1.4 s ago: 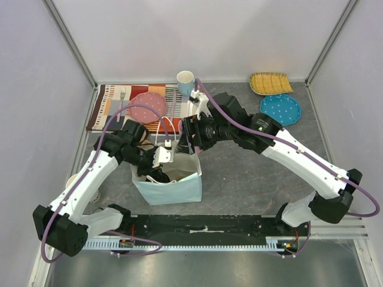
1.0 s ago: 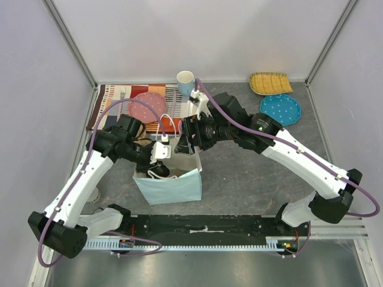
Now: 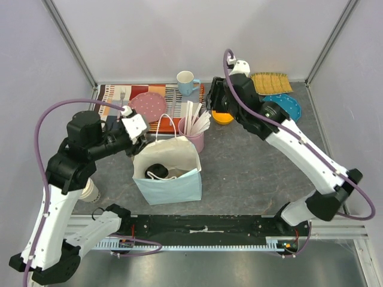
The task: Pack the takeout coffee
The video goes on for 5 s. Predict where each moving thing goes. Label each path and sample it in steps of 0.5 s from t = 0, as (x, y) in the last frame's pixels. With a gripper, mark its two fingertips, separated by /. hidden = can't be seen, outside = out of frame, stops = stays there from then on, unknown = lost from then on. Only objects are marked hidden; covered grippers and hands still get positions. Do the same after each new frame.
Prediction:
white wrapped straw: (194, 120) (194, 120) (194, 120) (194, 120) (195, 120) (202, 109) (209, 97) (211, 95) (201, 110) (192, 124) (196, 140)
robot's left gripper: (151, 128)/(156, 137) (124, 118)/(135, 124) (121, 123)/(133, 128) (122, 124)/(133, 129) (123, 125)/(134, 130) (125, 125)/(135, 130) (125, 124)/(135, 129) (125, 125)/(136, 130) (126, 126)/(137, 131) stops
robot's right gripper: (206, 97)/(219, 98) (197, 95)/(208, 94) (194, 100)/(206, 98) (195, 102)/(204, 101) (196, 105)/(202, 104) (200, 103)/(200, 103) (214, 81)/(214, 81) (245, 62)/(245, 62) (246, 65)/(246, 65) (220, 95)/(220, 95) (216, 113)/(216, 113)

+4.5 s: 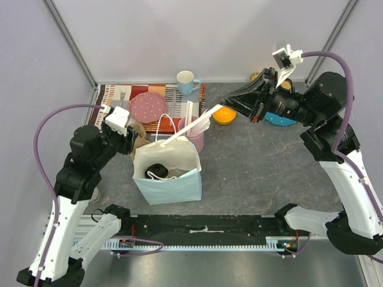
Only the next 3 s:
white wrapped straw: (191, 126) (197, 141) (191, 155) (190, 158) stops
robot's left gripper: (127, 127)/(138, 132) (128, 128)/(138, 133) (127, 129)/(138, 134) (123, 129)/(135, 133) (113, 141)/(127, 139) (118, 150)/(132, 148) (121, 154)/(137, 152)
robot's right gripper: (219, 97)/(219, 97) (215, 114)/(215, 114) (190, 142)/(202, 127) (212, 110)/(235, 101) (250, 125)/(274, 127) (258, 138)/(280, 144) (262, 142)/(282, 149)

